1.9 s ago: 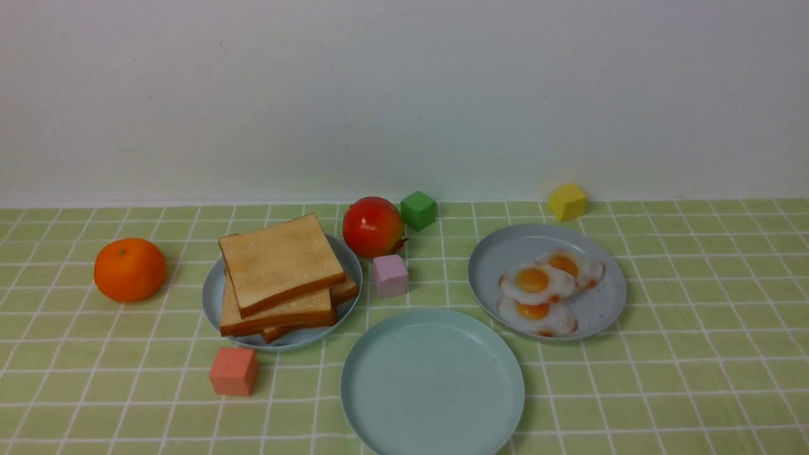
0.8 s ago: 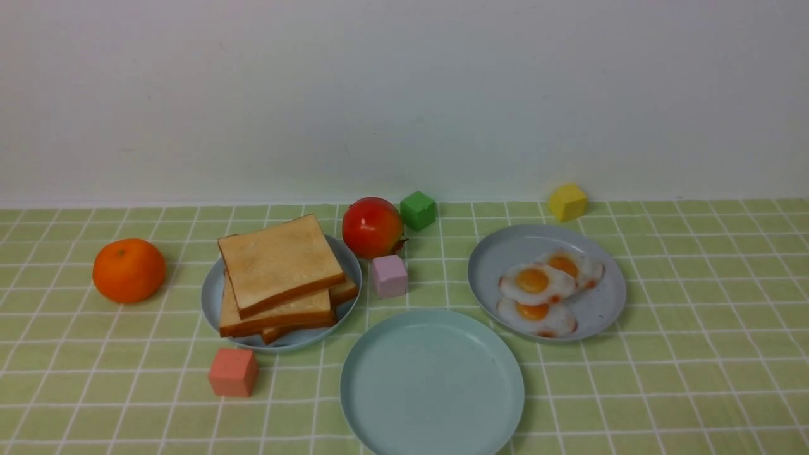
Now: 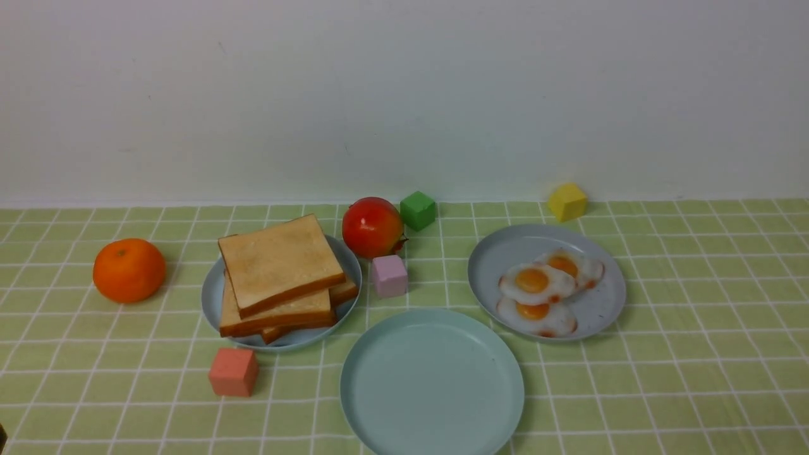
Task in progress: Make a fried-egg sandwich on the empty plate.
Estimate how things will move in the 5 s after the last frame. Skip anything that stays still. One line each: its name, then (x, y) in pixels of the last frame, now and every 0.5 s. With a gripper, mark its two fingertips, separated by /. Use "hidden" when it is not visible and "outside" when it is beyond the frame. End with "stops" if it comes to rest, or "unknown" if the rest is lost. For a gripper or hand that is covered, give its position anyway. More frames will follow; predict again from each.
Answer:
toast slice: (282, 263) (282, 263) (282, 263) (282, 263) (282, 263) (284, 263) (283, 249) (371, 301) (435, 373) (435, 387) (435, 388)
robot's left gripper: outside outside outside (155, 281)/(177, 267) (213, 266)/(235, 255) (235, 280)/(253, 269) (231, 260)/(237, 257) (342, 264)/(347, 262) (389, 373)/(394, 372) (365, 357)/(402, 349) (400, 230)/(403, 232)
robot's right gripper: outside outside outside (802, 239)/outside (776, 292)/(808, 293) (775, 299)/(808, 300) (780, 326)/outside (780, 330)/outside (776, 330)/outside (640, 295)/(682, 312) (590, 275)/(616, 301)

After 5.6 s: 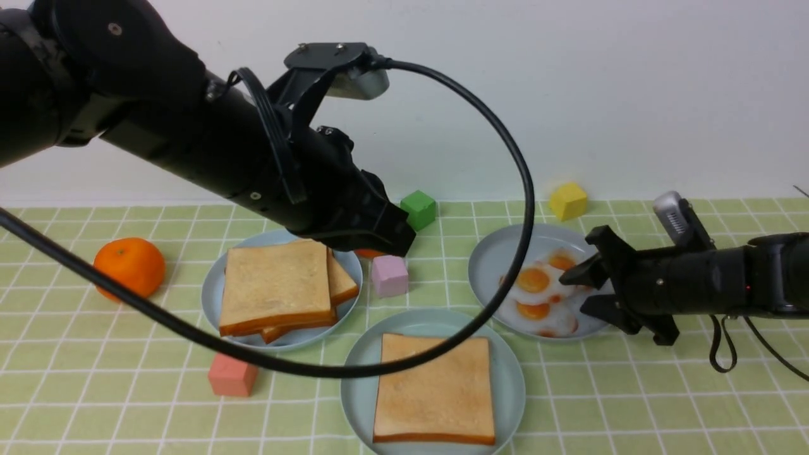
fried egg: (537, 283) (537, 281) (533, 285) (531, 287) (531, 287) (531, 287) (522, 286) (515, 262) (471, 256) (415, 339) (424, 352)
robot's left gripper: (406, 242)/(406, 242) (406, 250)/(406, 250) (406, 251)/(406, 251) (406, 251)/(406, 251) (406, 251)/(406, 251) (406, 260)/(408, 260) (406, 263)/(408, 264) (401, 265)/(405, 266) (294, 269)/(299, 271) (197, 343)/(204, 344) (206, 320)/(216, 321)
robot's right gripper: (562, 279)/(581, 305) (566, 295)/(569, 299) (561, 274)/(569, 284) (553, 275)/(573, 299) (553, 278)/(570, 303) (552, 266)/(569, 290) (552, 288)/(556, 295) (548, 277)/(552, 283) (506, 236)/(509, 242) (452, 329)/(458, 331) (474, 309)/(501, 317)

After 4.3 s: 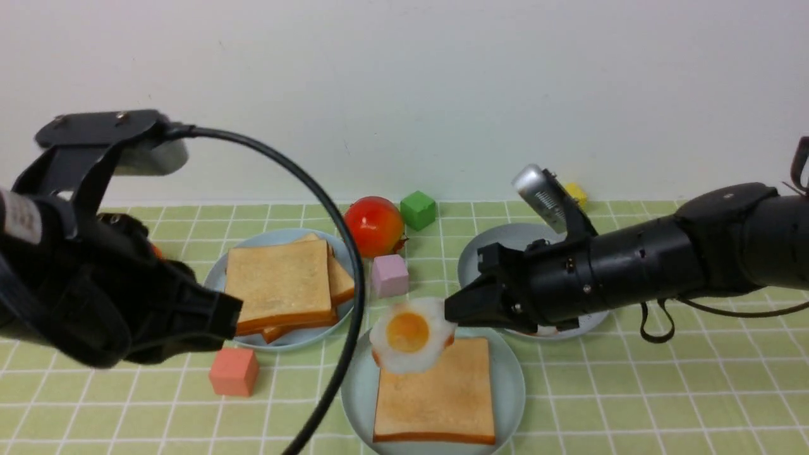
toast slice: (277, 288) (277, 288) (277, 288) (277, 288) (277, 288) (277, 286) (300, 264) (401, 292) (439, 341) (438, 354) (436, 360)
fried egg: (412, 335) (421, 348) (430, 361) (437, 372) (437, 372) (437, 372) (437, 372) (437, 372) (437, 372) hidden hidden
robot's left gripper: (214, 330)/(221, 331) (203, 330)/(212, 331) (235, 283)/(244, 282) (192, 277)/(203, 267) (209, 294)/(229, 276) (225, 307)/(241, 294) (236, 268)/(239, 266) (381, 326)/(385, 324) (392, 361)/(396, 359) (383, 373)/(395, 366) (369, 332)/(404, 319)
robot's right gripper: (448, 310)/(454, 313) (461, 338)/(478, 344) (502, 224)/(540, 217) (498, 274)/(527, 230) (574, 190)/(575, 190) (571, 175)/(571, 175) (569, 168)/(570, 168) (565, 275)/(566, 274) (593, 325)/(595, 323) (595, 322)/(599, 319) (637, 300)/(643, 295)

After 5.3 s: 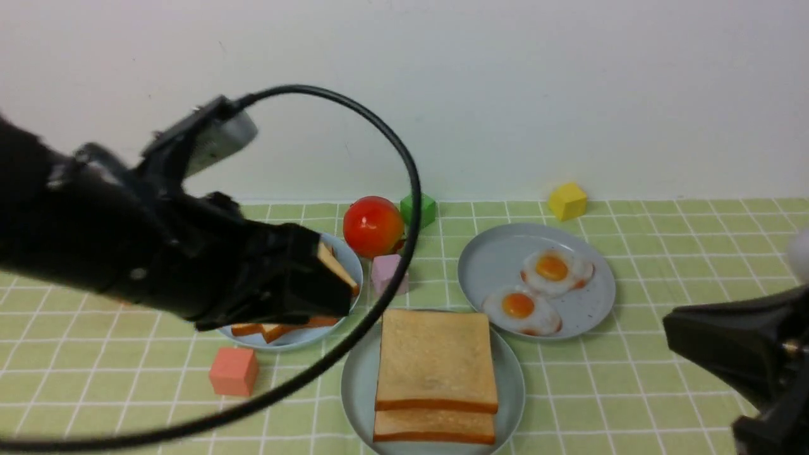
robot's left gripper: (308, 312)/(343, 305) outside (100, 448)/(100, 448) (88, 454)/(88, 454) outside outside stops
robot's right gripper: (669, 329)/(676, 324) (802, 298)/outside (803, 299)/outside (803, 299)/outside (803, 300)/outside (801, 302)/outside (801, 302)/outside outside outside stops

